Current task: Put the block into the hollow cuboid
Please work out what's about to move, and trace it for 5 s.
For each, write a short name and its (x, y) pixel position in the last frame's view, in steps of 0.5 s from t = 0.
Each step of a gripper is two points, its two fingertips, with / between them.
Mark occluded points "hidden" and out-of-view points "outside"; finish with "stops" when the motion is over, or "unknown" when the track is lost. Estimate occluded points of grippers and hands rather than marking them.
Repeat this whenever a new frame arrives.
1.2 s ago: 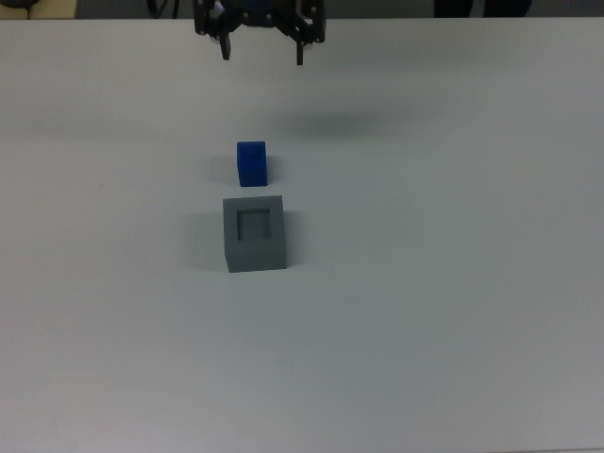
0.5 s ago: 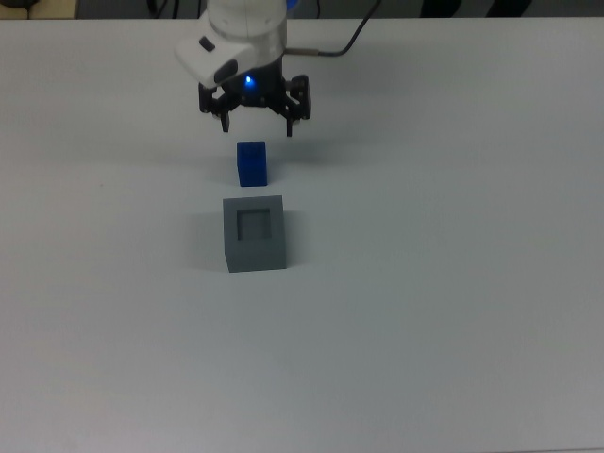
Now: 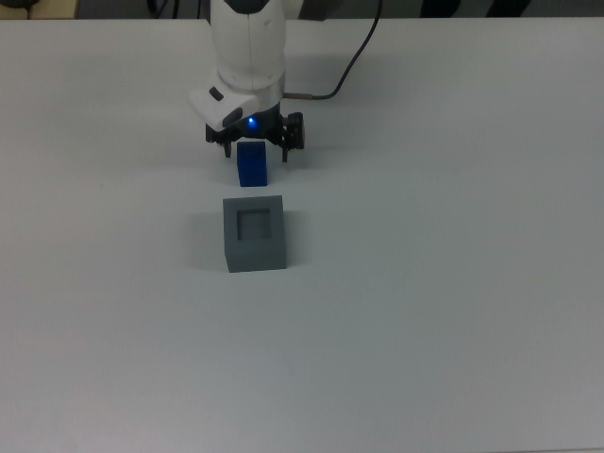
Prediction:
blue block: (252, 163) (254, 166) (247, 148) (245, 169) (250, 204) (251, 220) stops
gripper: (234, 155)/(286, 158) (246, 163)/(274, 165) (232, 136)/(264, 137) (228, 170)/(261, 169) (236, 198)/(269, 197) (237, 220)/(270, 220) (235, 217)/(268, 217) (236, 205)/(268, 206) (236, 208)/(268, 209) stops

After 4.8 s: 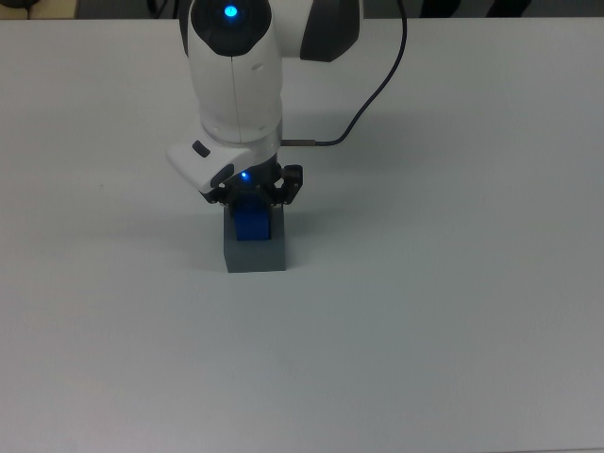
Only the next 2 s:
gripper: (238, 212)/(270, 212) (238, 211)/(270, 211) (227, 199)/(280, 199) (212, 123)/(281, 123) (206, 37)/(276, 37)

